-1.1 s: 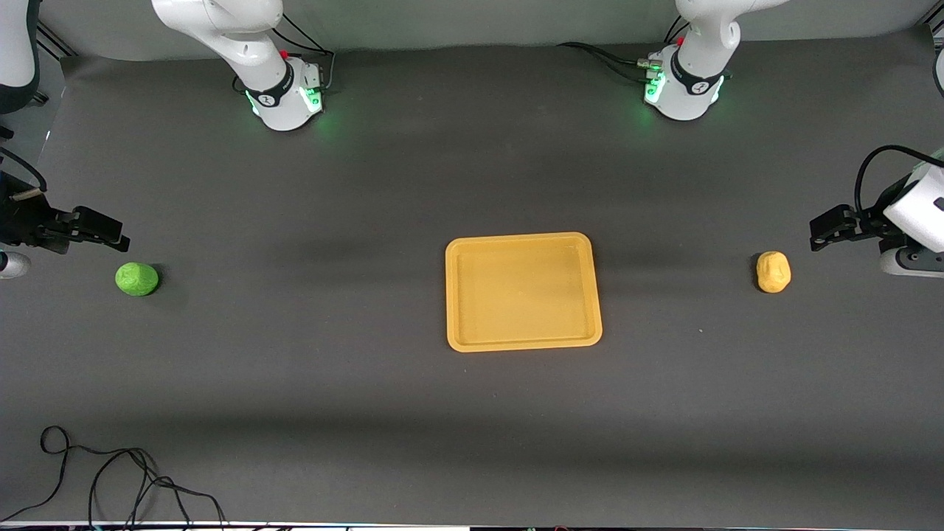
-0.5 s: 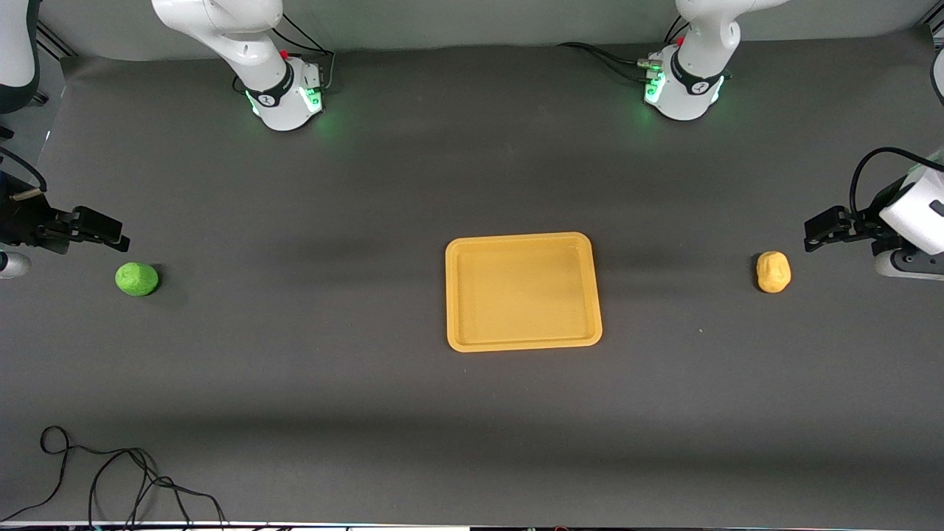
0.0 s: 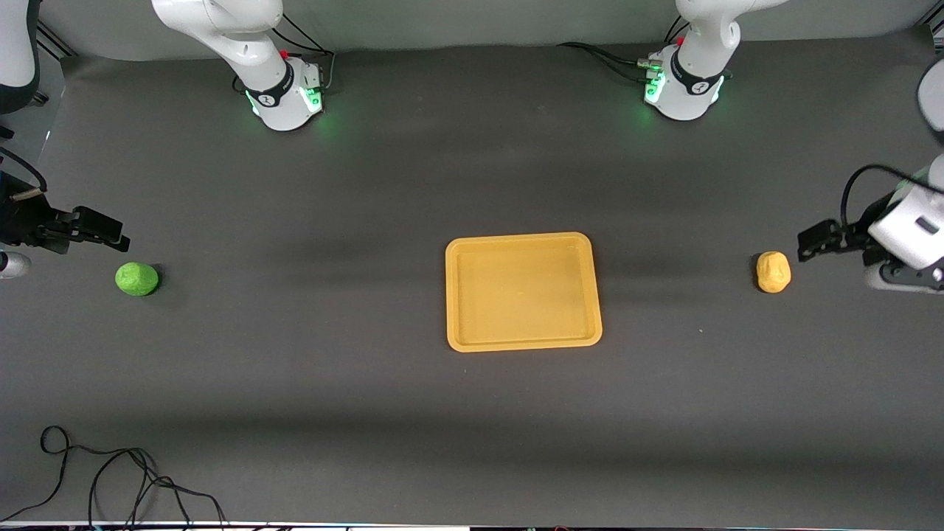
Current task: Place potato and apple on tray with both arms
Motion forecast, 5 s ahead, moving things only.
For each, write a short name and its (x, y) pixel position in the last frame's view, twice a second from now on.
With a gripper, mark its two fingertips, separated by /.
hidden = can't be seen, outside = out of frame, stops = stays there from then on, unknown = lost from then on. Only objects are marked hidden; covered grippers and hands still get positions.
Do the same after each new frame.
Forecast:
yellow potato: (773, 271) (773, 271) (773, 271) (765, 278) (751, 289) (655, 288) (582, 283) (576, 284) stops
green apple: (137, 279) (137, 279) (137, 279) (137, 279) (137, 279) (137, 279) (137, 279) (137, 279) (137, 280) (104, 290) (48, 280)
robot's left gripper: (803, 257)/(863, 261) (792, 302)/(839, 306) (762, 281)/(799, 287) (756, 258)/(781, 263) (748, 272)/(768, 273) (640, 271)/(661, 273) (563, 265)/(584, 268) (565, 270)/(586, 272) (562, 272)/(587, 274) (577, 288)/(616, 290) (728, 277)/(784, 279)
robot's right gripper: (69, 248)/(125, 246) (71, 248)/(126, 246) outside/(48, 243) outside/(18, 221) (25, 232)/(69, 232) (78, 258)/(115, 258) (105, 274)/(140, 273) (112, 279)/(146, 278) (125, 285)/(147, 284) (100, 301)/(125, 297) (19, 285)/(52, 278)

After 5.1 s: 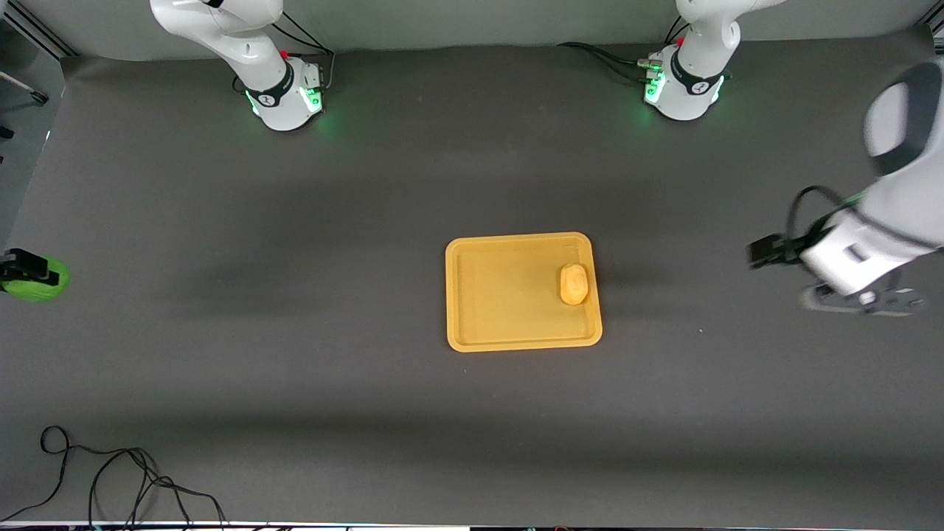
green apple: (37, 277) (155, 287) (349, 264) (491, 238) (501, 257) (511, 277) (512, 288) stops
robot's left gripper: (753, 265)/(811, 269) (848, 228)/(913, 233) (852, 226)/(917, 229) (857, 223)/(924, 227) (842, 222)/(908, 229) (835, 221)/(901, 230) (844, 219)/(911, 230) (845, 219)/(912, 230) (840, 220)/(905, 232) (833, 222)/(897, 235) (833, 233)/(898, 246)
robot's right gripper: (19, 286)/(54, 280) (118, 301)/(155, 297) (346, 268)/(381, 273) (484, 227)/(515, 232) (504, 253)/(532, 257) (505, 279)/(531, 283) (498, 291)/(524, 296) (496, 289)/(533, 295) (457, 264)/(504, 276) (349, 221)/(403, 233) (188, 223)/(242, 228)

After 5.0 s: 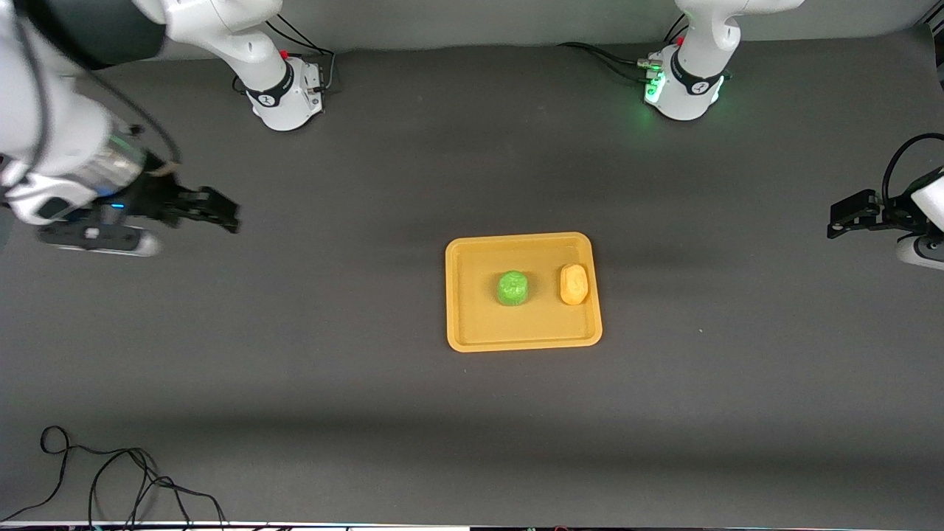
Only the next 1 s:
robot's right gripper: (183, 223)/(237, 228) (86, 231)/(141, 232) (66, 230)/(121, 230)

